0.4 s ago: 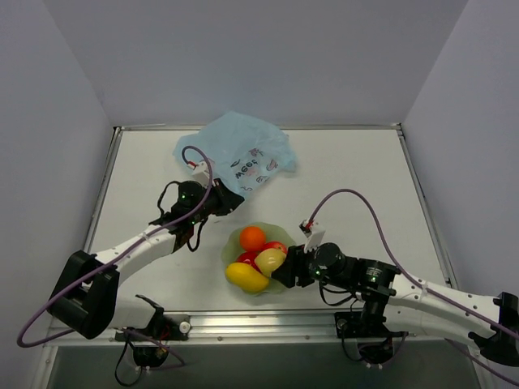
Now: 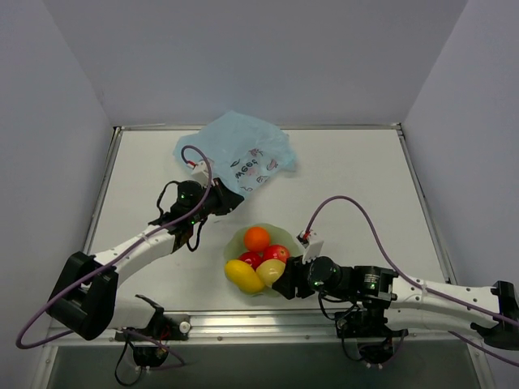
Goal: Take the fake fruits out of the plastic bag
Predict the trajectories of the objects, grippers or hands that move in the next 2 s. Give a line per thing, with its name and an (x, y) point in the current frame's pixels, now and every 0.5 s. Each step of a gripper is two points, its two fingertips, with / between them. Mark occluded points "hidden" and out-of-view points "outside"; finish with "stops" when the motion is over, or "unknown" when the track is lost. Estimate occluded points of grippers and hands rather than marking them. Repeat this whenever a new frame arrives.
robot's left gripper: (243, 197)/(243, 197) (243, 197)/(243, 197) (236, 199)/(245, 198) (198, 201)/(219, 201) (157, 211)/(184, 213)
robot's right gripper: (274, 287)/(283, 284) (274, 285)/(296, 278) (277, 249)/(305, 243) (319, 210)/(350, 213) (334, 204)/(365, 211)

